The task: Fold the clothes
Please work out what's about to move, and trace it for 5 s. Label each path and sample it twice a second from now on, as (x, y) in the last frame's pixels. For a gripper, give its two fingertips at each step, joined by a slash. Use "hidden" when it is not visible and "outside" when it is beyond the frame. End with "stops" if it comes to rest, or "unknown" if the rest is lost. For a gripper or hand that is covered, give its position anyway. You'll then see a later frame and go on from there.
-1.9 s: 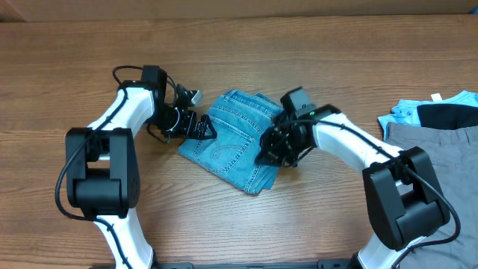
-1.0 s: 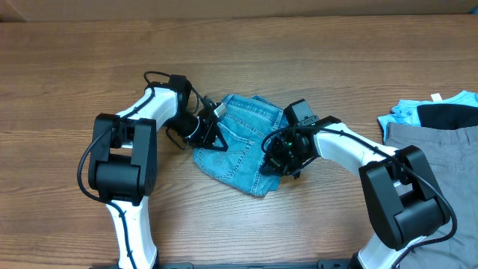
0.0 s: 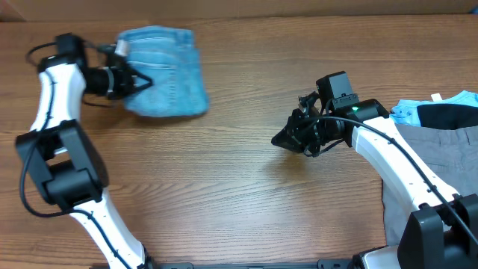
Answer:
folded blue jeans: (163, 72) (119, 79) (108, 87) (104, 87) (101, 86) (95, 87) stops
robot's left gripper: (145, 83)/(146, 82) (93, 95)/(101, 89) (36, 110)/(62, 87) (116, 94)/(117, 93) (125, 112)/(125, 112) (84, 119)/(85, 118) (92, 114)/(100, 108) (86, 103)/(102, 95) (105, 116)/(135, 116) (90, 137)/(143, 136) (95, 133)/(146, 132)
robot's right gripper: (273, 143)/(273, 143) (276, 146)/(276, 146) (276, 147)/(276, 147) (277, 146)/(278, 147) (277, 146)/(278, 147) (278, 149)/(278, 149) (279, 149)/(279, 149) (283, 121)/(286, 123) (295, 84)/(332, 76) (300, 89)/(337, 79) (299, 93)/(337, 86)

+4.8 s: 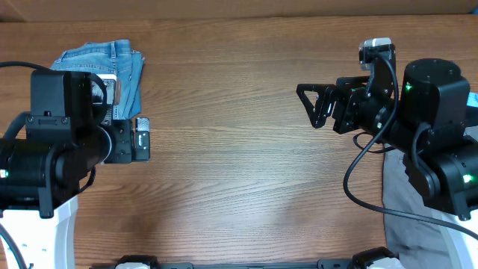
robot's right gripper: (298, 90)/(335, 82) (307, 93)/(347, 86) (349, 90)/(400, 82) (344, 129)/(387, 125) (339, 150)/(379, 144) (333, 153)/(371, 146) (329, 156)/(366, 150) stops

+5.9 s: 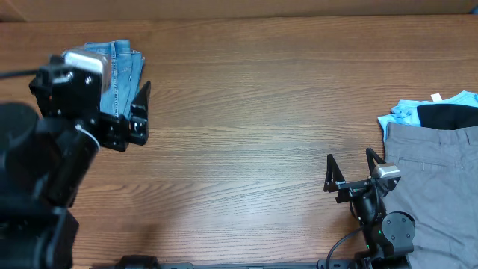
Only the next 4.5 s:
robot's left gripper: (86, 69)/(147, 85) (117, 108)/(167, 122) (128, 144)/(174, 157) (143, 151)/(183, 163) stops

